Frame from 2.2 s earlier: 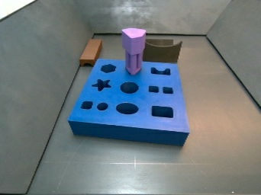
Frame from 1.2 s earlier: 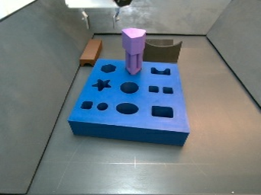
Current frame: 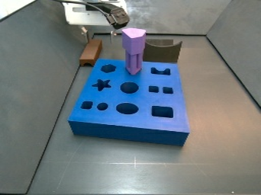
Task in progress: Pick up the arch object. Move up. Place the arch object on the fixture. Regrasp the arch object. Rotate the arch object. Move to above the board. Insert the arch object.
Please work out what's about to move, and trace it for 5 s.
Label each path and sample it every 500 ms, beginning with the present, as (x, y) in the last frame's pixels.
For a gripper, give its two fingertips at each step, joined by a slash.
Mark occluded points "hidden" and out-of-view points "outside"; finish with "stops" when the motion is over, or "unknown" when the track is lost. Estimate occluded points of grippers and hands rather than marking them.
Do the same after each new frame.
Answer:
brown arch block: (91, 53) (91, 53) (91, 53) (99, 54) (98, 54) (99, 53) (98, 47) (97, 35) (96, 24) (95, 9) (100, 3)
gripper: (112, 43)/(90, 43) (108, 44)/(87, 44) (112, 47)/(90, 46) (109, 49)/(99, 49) (108, 49)/(99, 49) (109, 49)/(100, 48) (109, 43)/(99, 42) (109, 33)/(99, 33) (108, 22)/(98, 21) (107, 7)/(96, 6) (111, 3)/(99, 3)

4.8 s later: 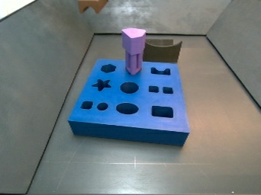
brown arch block: (95, 0) (108, 7) (124, 12) (137, 13) (146, 7) (154, 0) (165, 0) (166, 3) (166, 22) (164, 31) (163, 40)
gripper: (107, 1)/(96, 1) (119, 6)/(107, 6) (133, 9)/(120, 10) (146, 10)/(133, 11) (153, 3)/(141, 3) (160, 2)/(148, 2) (167, 2)/(155, 2) (167, 20)/(156, 21) (166, 38)/(156, 38) (172, 49)/(150, 49) (175, 35)/(152, 36)

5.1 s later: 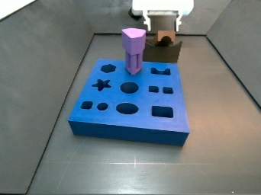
gripper: (176, 31)/(152, 31) (180, 19)/(154, 19) (190, 1)/outside outside outside outside outside outside outside (182, 14)/(154, 13) (179, 33)/(153, 33)

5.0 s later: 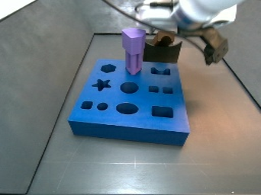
brown arch block: (162, 42) (159, 37) (151, 11) (134, 0) (117, 0) (119, 0) (120, 0) (117, 1) (115, 2) stops
gripper: (179, 33)/(153, 33) (168, 35)/(157, 35) (158, 14)/(146, 14) outside outside outside outside outside outside outside outside

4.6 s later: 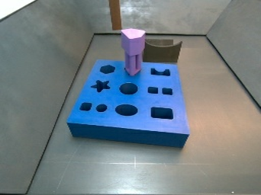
brown arch block: (114, 2) (114, 2) (114, 2) (114, 2) (114, 2) (114, 7) (114, 18) (114, 29) (115, 36) stops
gripper: outside outside outside outside outside outside outside (109, 20)/(121, 21) (110, 26)/(121, 26) (110, 26)/(121, 26) (102, 20)/(129, 20)

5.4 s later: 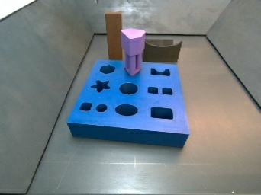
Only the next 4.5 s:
gripper: (100, 3)/(128, 3) (99, 3)/(127, 1) (101, 4)/outside (104, 5)/outside (108, 6)/outside (114, 6)/outside (119, 6)/outside (123, 5)/outside (126, 4)/(101, 0) (128, 2)/(99, 2)

